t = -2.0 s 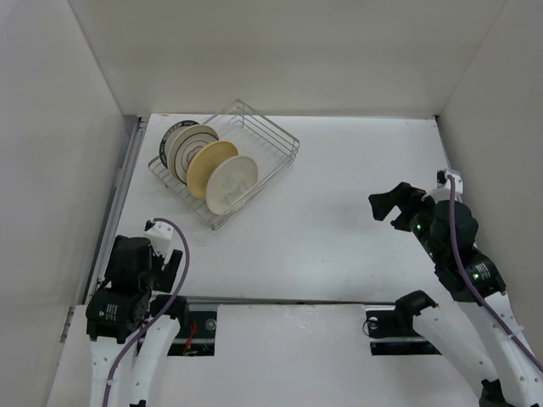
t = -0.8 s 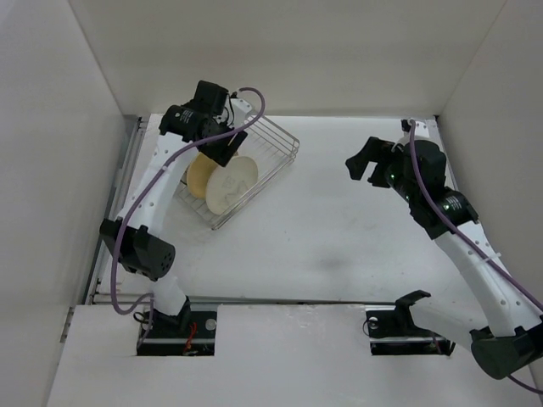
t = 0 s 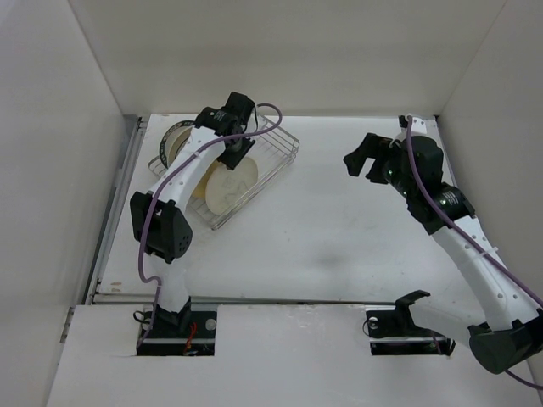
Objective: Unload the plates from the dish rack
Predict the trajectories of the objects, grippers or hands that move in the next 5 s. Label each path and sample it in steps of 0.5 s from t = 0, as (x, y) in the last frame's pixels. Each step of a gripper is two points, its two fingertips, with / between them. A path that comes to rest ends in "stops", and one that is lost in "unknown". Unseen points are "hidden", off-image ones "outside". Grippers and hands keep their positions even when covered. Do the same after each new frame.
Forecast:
cream plate with bear print: (232, 185) (230, 183) (227, 161) (253, 158) (276, 185) (287, 188) (333, 179) (353, 177) (356, 181) stops
small blue patterned plate: hidden hidden (228, 184) (228, 184) (228, 184) (228, 184) (228, 184) (228, 184) (228, 184) (228, 183) (226, 171)
robot's left gripper: (221, 161)/(229, 166) (217, 164)/(220, 167) (210, 143)/(213, 145) (228, 139)/(231, 141) (255, 167)/(257, 169) (248, 161)/(262, 171) (219, 157)/(243, 173) (211, 162)/(229, 174) (211, 166)/(225, 176) (216, 174)/(221, 178) (214, 168)/(216, 169)
robot's right gripper: (347, 156)/(374, 161) (349, 155)/(376, 160) (342, 155)/(368, 158) (324, 156)/(348, 156) (304, 169)/(317, 168) (308, 178)/(309, 178) (360, 170)/(360, 170) (375, 189)/(376, 190) (376, 190)/(386, 198) (378, 172)/(399, 188) (369, 166)/(393, 180)

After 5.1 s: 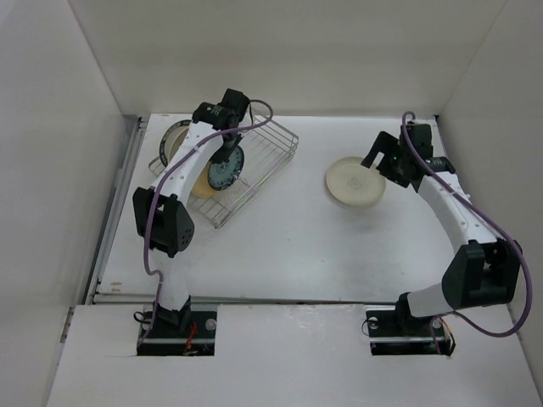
small blue patterned plate: (226, 167) (224, 154) (241, 155) (271, 185) (280, 200) (289, 215) (289, 223) stops
plain yellow plate: (213, 170) (213, 170) (213, 170) (213, 170) (213, 170) (213, 170) (213, 169) (213, 168) (210, 155) (233, 144) (275, 175)
robot's left gripper: (213, 160)/(215, 161) (207, 147)/(209, 149) (225, 148)/(227, 150) (251, 175)/(253, 177) (235, 166)/(258, 182) (189, 142)/(220, 159) (185, 149)/(205, 161) (196, 157)/(199, 159) (191, 143)/(194, 146) (211, 138)/(215, 141) (250, 167)/(253, 169)
robot's right gripper: (364, 163)/(389, 176) (365, 160)/(390, 172) (305, 167)/(326, 165) (286, 181)/(297, 179) (286, 184)/(286, 184) (307, 217)/(308, 217) (301, 226)/(309, 228) (309, 223)/(328, 225) (309, 200)/(332, 202) (303, 169)/(326, 169) (289, 163)/(298, 162)

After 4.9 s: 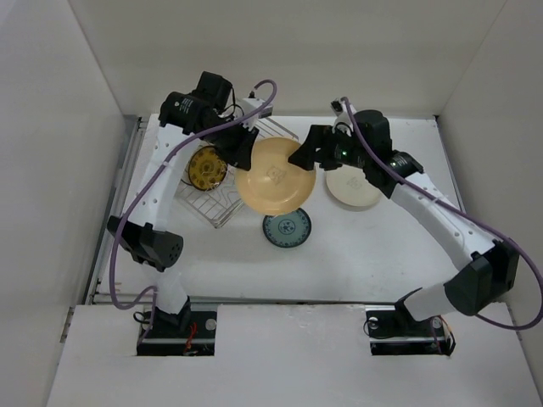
plain yellow plate: (275, 176) (275, 174) (319, 176) (356, 176) (355, 181) stops
robot's left gripper: (247, 165)/(250, 167) (233, 158)/(255, 173) (202, 149)/(233, 165) (196, 144)/(227, 161) (195, 146)/(226, 164) (194, 146)/(223, 164) (194, 145)/(222, 164) (193, 153)/(205, 161) (190, 158)/(202, 166) (185, 157)/(198, 163) (193, 165)/(195, 166)
robot's right gripper: (289, 159)/(308, 157) (295, 166)/(298, 166) (369, 165)/(372, 167) (374, 181)/(376, 183) (372, 186)/(388, 198) (374, 189)/(391, 200) (367, 193)/(385, 203) (367, 176)/(386, 186) (368, 170)/(388, 180) stops

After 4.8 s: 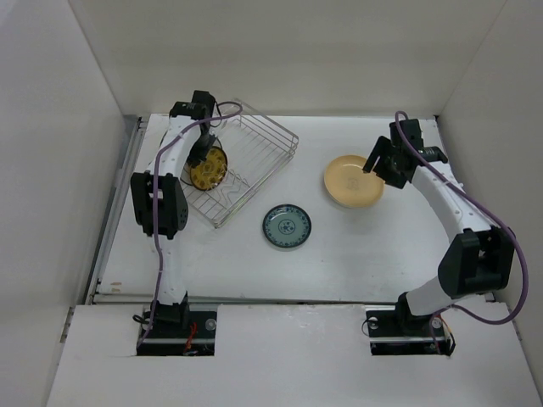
small brown and yellow patterned plate: (208, 169) (209, 144) (247, 164) (269, 177) (269, 182) (277, 198) (283, 219) (285, 226) stops
robot's left gripper: (193, 166)/(195, 167) (192, 144)/(195, 145) (220, 148)/(222, 150) (250, 174)/(251, 175) (244, 173)/(249, 176) (205, 151)/(235, 166) (184, 147)/(216, 161) (181, 146)/(213, 160) (175, 142)/(207, 157) (181, 141)/(196, 149) (180, 147)/(193, 153)
robot's right gripper: (366, 171)/(386, 181) (354, 174)/(375, 181) (301, 166)/(319, 166) (280, 173)/(294, 171) (285, 179)/(285, 179) (299, 195)/(299, 195) (300, 220)/(300, 220) (304, 223)/(316, 223) (308, 219)/(321, 219) (308, 199)/(322, 199) (309, 196)/(323, 196)

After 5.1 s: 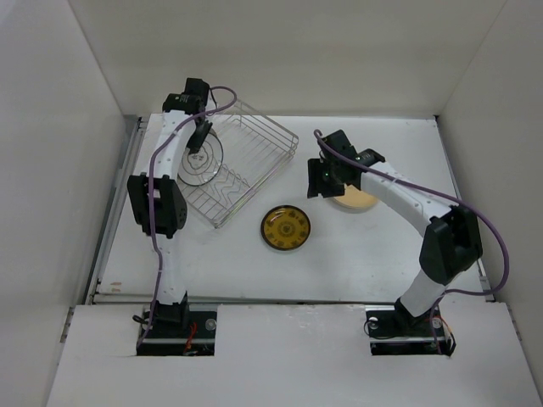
white plate with thin dark rings: (199, 159) (197, 148) (224, 141) (262, 167) (277, 181) (332, 238) (344, 253) stops
cream plate with bear print: (193, 153) (193, 153) (193, 153) (193, 153) (193, 153) (193, 153) (193, 153) (193, 153) (193, 153) (193, 153) (200, 138)
robot's left gripper: (181, 148)/(190, 152) (183, 149)/(185, 150) (190, 125)/(192, 126) (242, 165)/(243, 166) (228, 157)/(247, 172) (186, 143)/(217, 156) (183, 143)/(215, 157) (175, 138)/(207, 152) (173, 131)/(194, 144) (173, 137)/(177, 139) (166, 121)/(169, 123)
robot's right gripper: (309, 196)/(323, 195) (309, 195)/(324, 195) (297, 176)/(322, 177) (282, 170)/(301, 169) (294, 176)/(294, 176) (353, 240)/(353, 240) (360, 258)/(370, 264) (363, 247)/(378, 256) (342, 200)/(360, 208) (333, 205)/(351, 211) (330, 204)/(347, 211)

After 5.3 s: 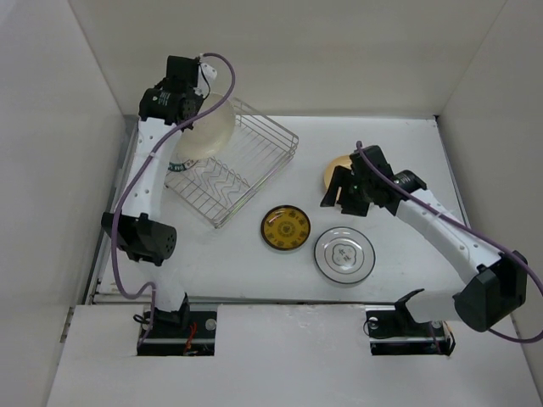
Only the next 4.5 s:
cream plate with bear print: (204, 127) (243, 159) (284, 184) (353, 161) (358, 175) (353, 181) stops
white plate with green lettered rim: (182, 146) (182, 146) (182, 146) (182, 146) (182, 146) (182, 146) (182, 146) (182, 146) (183, 144) (189, 132)
robot's left gripper: (177, 117)/(180, 119) (246, 168)/(248, 169) (234, 162)/(252, 181) (180, 139)/(212, 156) (172, 143)/(204, 161) (172, 142)/(205, 160) (170, 139)/(197, 153) (161, 132)/(180, 142) (164, 137)/(166, 138) (155, 112)/(158, 112)
robot's right gripper: (322, 204)/(342, 210) (296, 176)/(318, 179) (305, 183)/(307, 183) (377, 171)/(379, 173) (372, 184)/(374, 186) (369, 190)/(385, 204) (363, 175)/(381, 185) (337, 171)/(356, 179) stops

